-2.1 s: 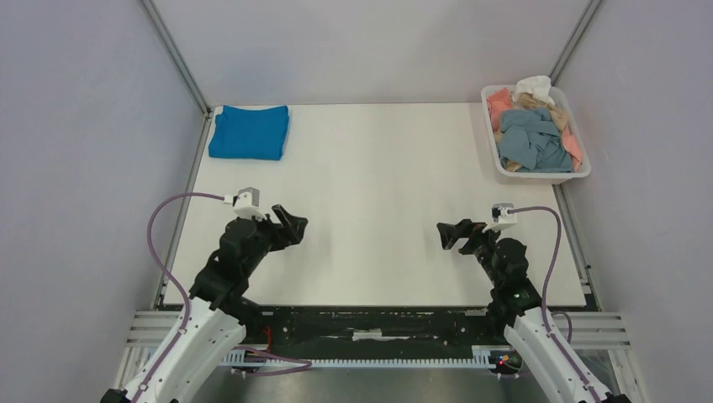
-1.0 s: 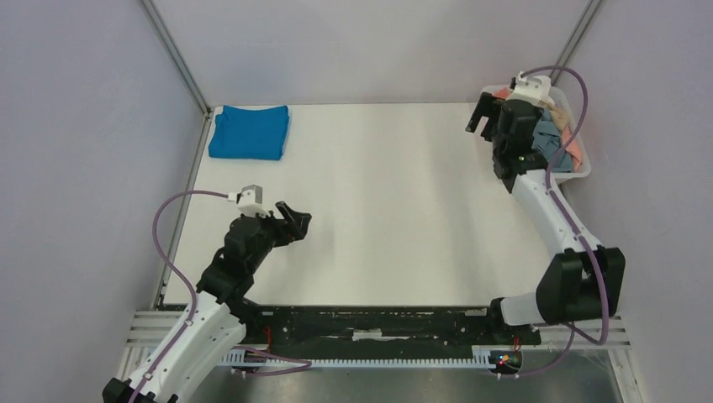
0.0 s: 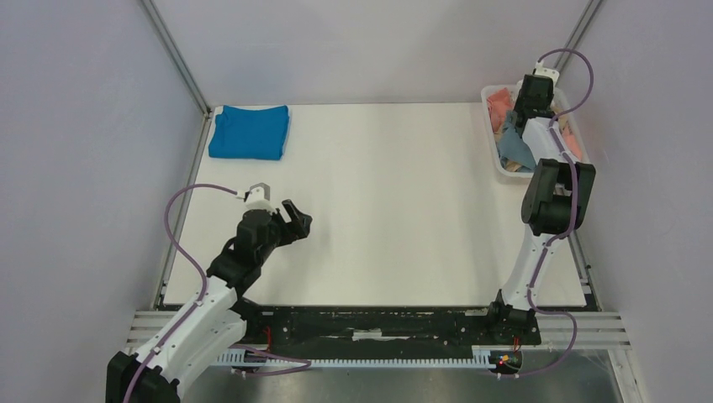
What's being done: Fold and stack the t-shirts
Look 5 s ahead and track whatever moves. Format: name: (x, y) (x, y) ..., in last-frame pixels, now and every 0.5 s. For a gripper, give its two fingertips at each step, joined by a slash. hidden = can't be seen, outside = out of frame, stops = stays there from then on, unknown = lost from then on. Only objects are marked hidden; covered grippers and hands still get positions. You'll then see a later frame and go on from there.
grey-blue t-shirt: (533, 141) (529, 138) (539, 112) (491, 92) (408, 92) (348, 163) (359, 204) stops
robot's left gripper: (285, 223)/(309, 217) (285, 224)/(308, 217) (283, 223)/(307, 216) (284, 223)/(307, 216) (284, 223)/(307, 216) (275, 226)/(297, 216) (279, 241)/(301, 229) (272, 267)/(290, 252) (276, 255)/(284, 245) (280, 249)/(280, 249) (278, 225)/(278, 225)
robot's right gripper: (525, 118)/(536, 121) (541, 104)/(542, 104) (588, 25)/(590, 26) outside outside (412, 104)/(417, 103) (443, 179)/(476, 185) (446, 197)/(479, 201) (448, 195)/(481, 199) (449, 197)/(482, 200) (431, 180)/(460, 179)

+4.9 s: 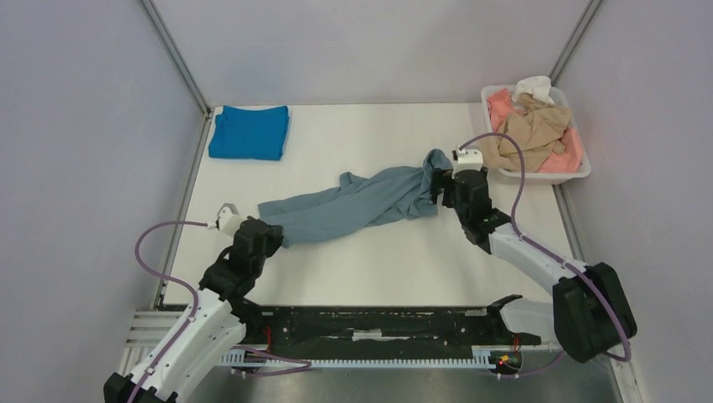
grey-blue t-shirt: (359, 201) (357, 201) (365, 175) (391, 177) (393, 198) (386, 211) (389, 204) stops
robot's left gripper: (279, 227)/(279, 227) (274, 216)/(274, 216) (247, 186)/(247, 186) (178, 176)/(178, 176) (163, 173)/(163, 173) (256, 175)/(262, 169) (258, 183)/(276, 166) (260, 231)/(279, 212) (264, 277)/(282, 261) (283, 253)/(287, 249) (286, 246)/(286, 246)
robot's right gripper: (433, 185)/(463, 184) (430, 167)/(432, 167) (472, 122)/(473, 122) (559, 106)/(560, 106) (618, 101)/(619, 101) (475, 122)/(477, 122) (445, 130)/(477, 131) (450, 170)/(481, 177) (455, 192)/(485, 199) (462, 191)/(492, 201) (451, 202)/(483, 208)

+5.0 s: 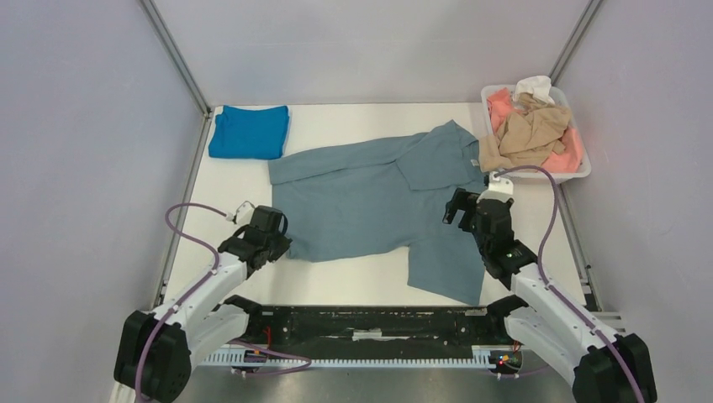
grey-blue t-shirt: (389, 204) (389, 204) (389, 204) (389, 203) (388, 200) (380, 190) (370, 179) (372, 183) (371, 197) (372, 214) (375, 214)
robot's left gripper: (286, 244)/(286, 244) (283, 242)/(283, 242) (281, 244)/(281, 244) (280, 244)/(280, 244) (279, 244)/(279, 244) (271, 208)/(271, 208) (219, 152)/(219, 152) (136, 151)/(136, 151) (127, 137)/(127, 137) (246, 116)/(246, 116) (276, 144)/(276, 144)
robot's right gripper: (448, 203)/(480, 209) (440, 242)/(474, 241) (456, 275)/(486, 276) (454, 277)/(476, 278) (456, 265)/(456, 265) (456, 197)/(456, 197) (510, 106)/(511, 106) (617, 64)/(618, 64) (635, 66)/(636, 66) (480, 82)/(481, 82) (447, 127)/(448, 127)

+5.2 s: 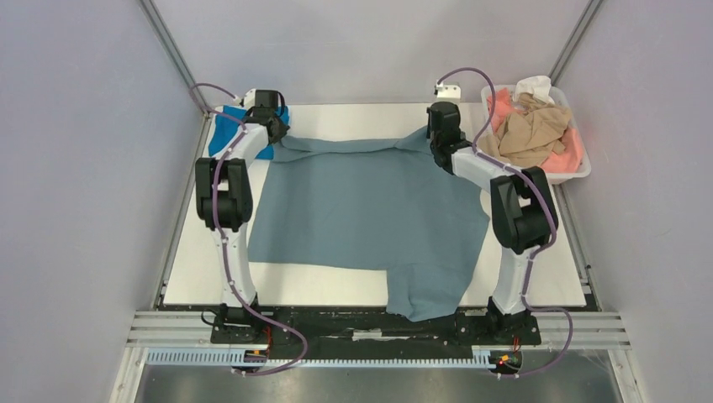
robot's left gripper: (280, 134)/(280, 134) (283, 113)/(297, 99) (299, 113)/(317, 99) (295, 214)/(317, 203) (288, 240)/(308, 226) (287, 238)/(306, 223) (378, 221)/(398, 221) (412, 235)/(429, 241) stops
robot's right gripper: (442, 121)/(442, 121) (431, 90)/(457, 94) (423, 114)/(451, 116) (414, 200)/(444, 199) (430, 227)/(460, 231) (432, 224)/(462, 229) (410, 153)/(436, 161) (400, 148)/(425, 155) (394, 113)/(416, 123) (396, 89)/(422, 91) (415, 99)/(443, 103)

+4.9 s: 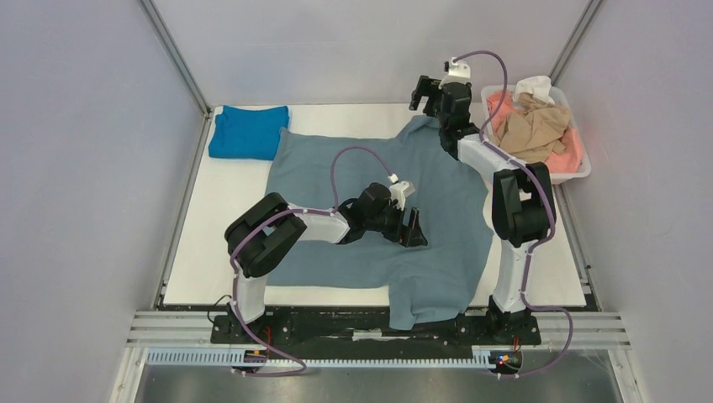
grey-blue t-shirt: (378, 215) (378, 214) (379, 214) (379, 214) (380, 207) (383, 196) stops
robot's left gripper: (410, 235)/(427, 243) (410, 235)/(427, 243) (411, 235)/(428, 243) (374, 202)/(398, 208) (298, 222)/(322, 216) (306, 192)/(329, 183) (294, 202)/(318, 192) (256, 258)/(275, 242) (273, 239)/(274, 238) (271, 239)/(271, 239) (268, 240)/(268, 240)
robot's right gripper: (415, 93)/(444, 96) (403, 119)/(427, 125) (401, 102)/(426, 104) (425, 141)/(455, 143) (433, 208)/(464, 209) (433, 173)/(461, 177) (427, 172)/(458, 173) (441, 206)/(473, 210) (440, 204)/(471, 208) (433, 212)/(464, 213) (419, 273)/(443, 260)

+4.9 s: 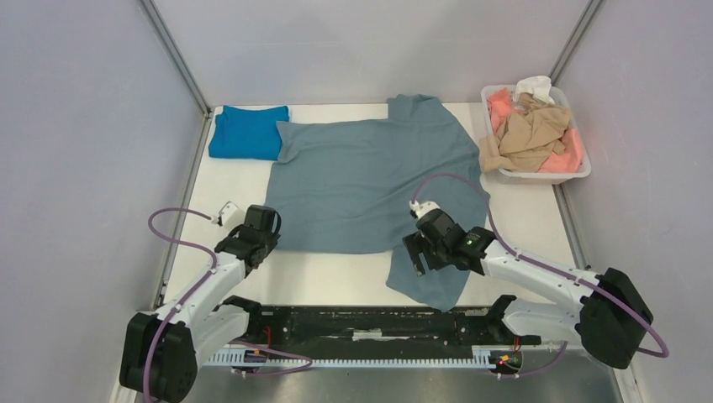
grey-blue t-shirt: (384, 193) (384, 193) (384, 195) (382, 199) (381, 196) (380, 185) (378, 175) (377, 174) (377, 174) (377, 176) (378, 188)
robot's left gripper: (268, 240)/(268, 240) (268, 240)/(268, 240) (267, 244)/(267, 244) (267, 261)/(267, 261) (274, 258)/(274, 258) (275, 231)/(275, 231) (271, 212)/(271, 212) (266, 210)/(271, 202) (265, 192)/(279, 172) (305, 207)/(323, 192) (304, 231)/(323, 217)
robot's right gripper: (416, 265)/(441, 253) (428, 306)/(442, 295) (439, 298)/(439, 297) (449, 305)/(449, 305) (440, 265)/(441, 265) (449, 211)/(450, 211) (450, 183)/(451, 183) (439, 161)/(443, 160) (427, 162)/(457, 154) (414, 200)/(443, 197) (427, 225)/(456, 229)

